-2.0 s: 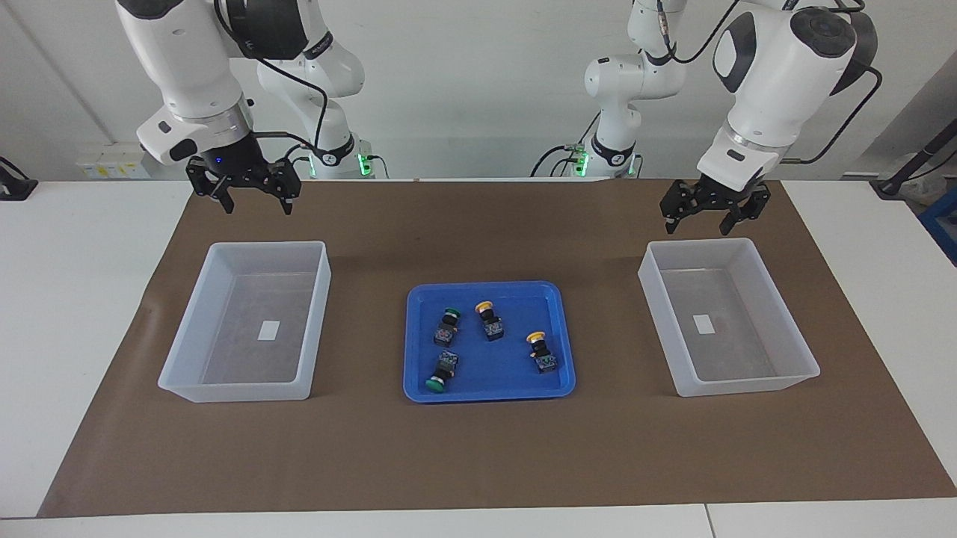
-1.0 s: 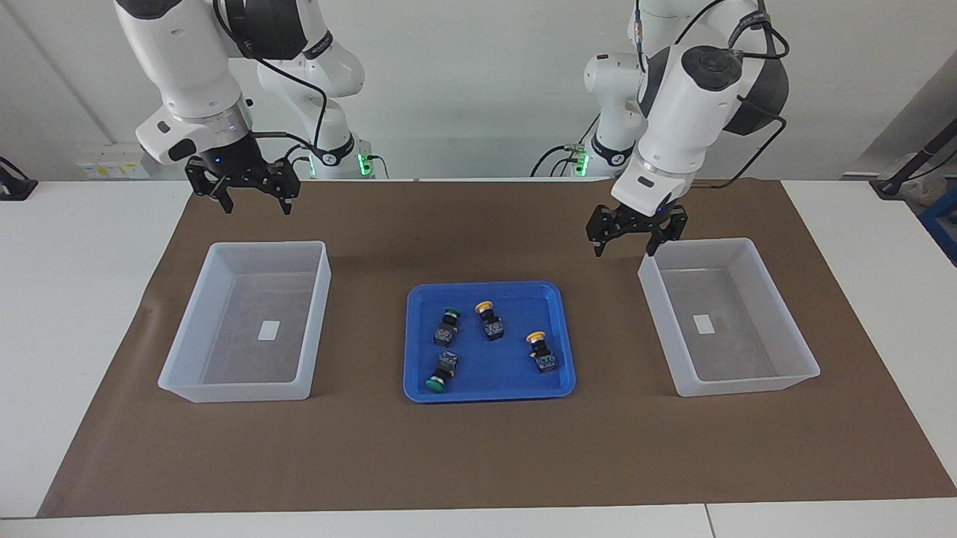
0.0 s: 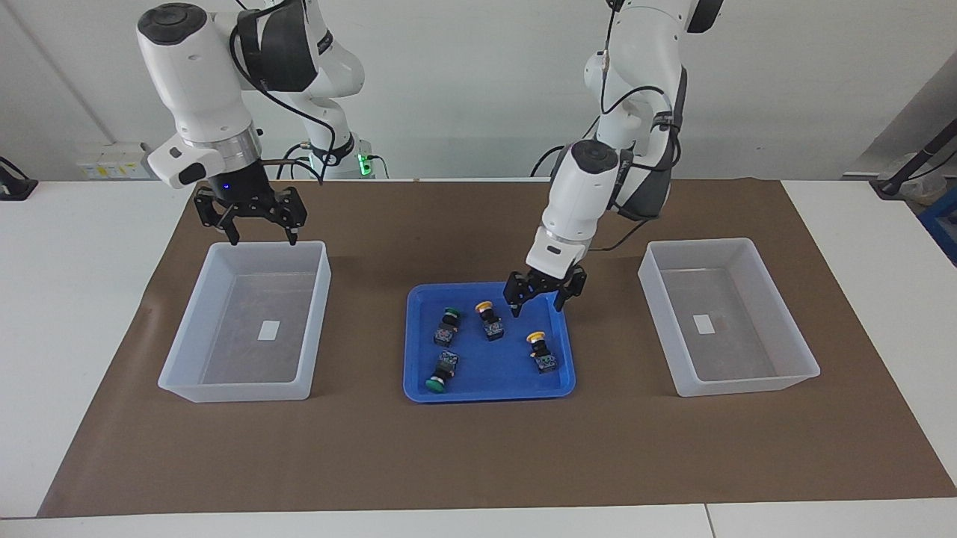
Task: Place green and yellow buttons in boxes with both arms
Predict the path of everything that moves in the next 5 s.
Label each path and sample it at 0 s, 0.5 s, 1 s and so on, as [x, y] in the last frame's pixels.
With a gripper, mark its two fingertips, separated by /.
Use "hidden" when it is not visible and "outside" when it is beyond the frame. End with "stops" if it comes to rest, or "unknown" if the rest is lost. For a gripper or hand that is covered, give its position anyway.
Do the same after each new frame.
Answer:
green push button: [441, 372] [441, 372] [441, 372] [441, 372] [441, 372] [441, 372] [441, 372] [436, 371] [393, 353] [304, 314] [252, 307]
yellow push button: [489, 320] [489, 320] [489, 320] [489, 320] [489, 320] [492, 321] [525, 326] [596, 324] [674, 321] [724, 324] [710, 320]
robot's left gripper: [516, 316]/[554, 310] [486, 326]/[522, 320] [476, 334]/[510, 329] [479, 335]/[505, 331] [484, 335]/[500, 333] [486, 337]/[502, 334] [511, 345]/[529, 340] [589, 338]/[608, 333] [680, 332]/[701, 331] [718, 335]/[740, 335] [702, 332]/[722, 332]
robot's right gripper: [238, 241]/[292, 241] [302, 289]/[353, 286] [366, 327]/[414, 324] [397, 347]/[443, 346] [409, 364]/[453, 365] [418, 367]/[461, 368] [423, 366]/[463, 368] [434, 368]/[452, 370] [391, 349]/[411, 353] [302, 308]/[322, 312] [248, 300]/[268, 303]

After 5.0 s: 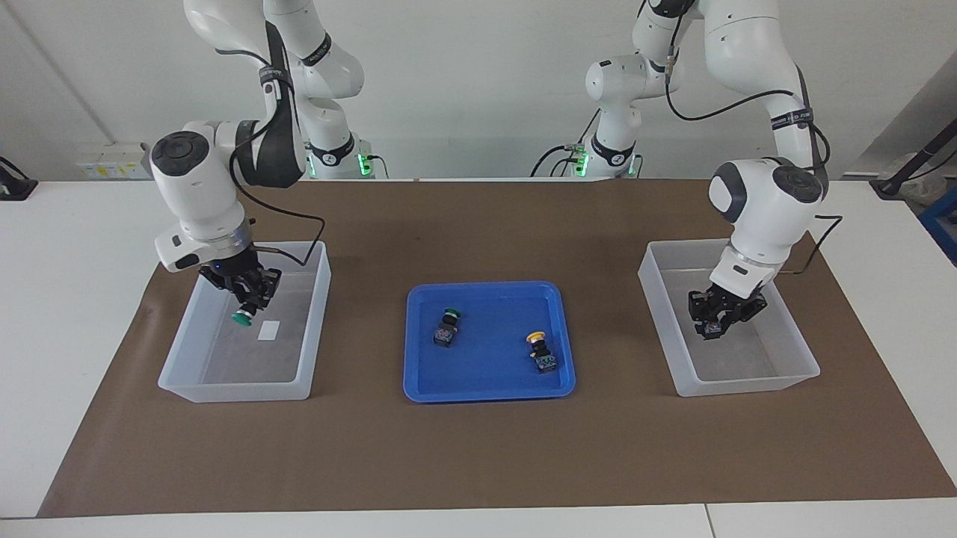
green push button: [248, 306] [257, 322] stops
green push button: [446, 327] [446, 327] [446, 327] [446, 327] [446, 327] [446, 327] [446, 327] [432, 327] [367, 312] [297, 301] [272, 303]
yellow push button: [709, 320] [696, 320] [689, 321] stops
robot's left gripper: [701, 332]/[721, 332] [689, 334]/[708, 334] [682, 333]/[700, 333] [679, 333]/[708, 333] [684, 310]/[730, 309] [596, 312]/[639, 308] [539, 339]/[574, 335] [528, 352]/[558, 349] [525, 358]/[553, 355] stops
robot's right gripper: [245, 300]/[265, 303] [250, 318]/[268, 320] [236, 316]/[279, 321] [259, 308]/[307, 311] [356, 305]/[401, 311] [409, 325]/[451, 331] [421, 330]/[459, 339] [429, 336]/[445, 341] [356, 314]/[374, 320] [274, 304]/[294, 308] [258, 309]/[278, 308]

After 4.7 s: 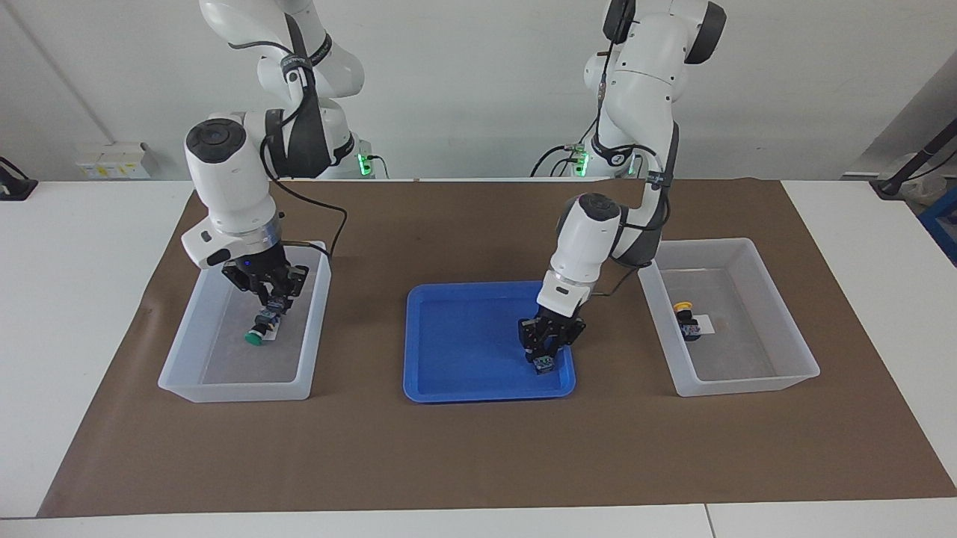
green push button: [275, 299] [271, 305] [278, 315] [285, 322] stops
yellow push button: [541, 353] [541, 353] [559, 343] [603, 333] [686, 328] [739, 331] [750, 337] [748, 340] [743, 343] stops
robot's left gripper: [530, 361]/[548, 360] [530, 362]/[548, 360] [535, 356]/[554, 353] [593, 337]/[612, 332] [680, 334]/[701, 330] [726, 333]/[749, 332] [738, 342]/[760, 341] [741, 347]/[762, 345] [733, 347]/[759, 346] [731, 344]/[758, 344] [730, 321]/[757, 321]
robot's right gripper: [267, 302]/[287, 304] [261, 312]/[280, 309] [273, 332]/[292, 330] [266, 332]/[297, 327] [241, 313]/[288, 311] [222, 263]/[273, 263] [216, 238]/[269, 239] stops

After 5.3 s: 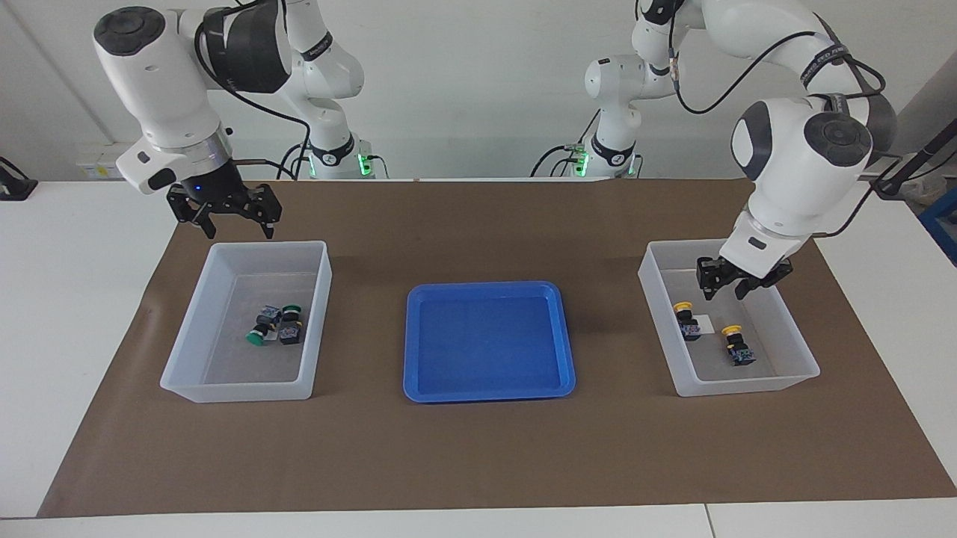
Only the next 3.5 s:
robot's left gripper: [710, 296]/[739, 295] [708, 258]/[736, 257] [711, 210]/[742, 208] [693, 218]/[732, 216] [676, 217]/[725, 217] [691, 220]/[738, 216] [718, 218]/[765, 215] [692, 217]/[741, 217]

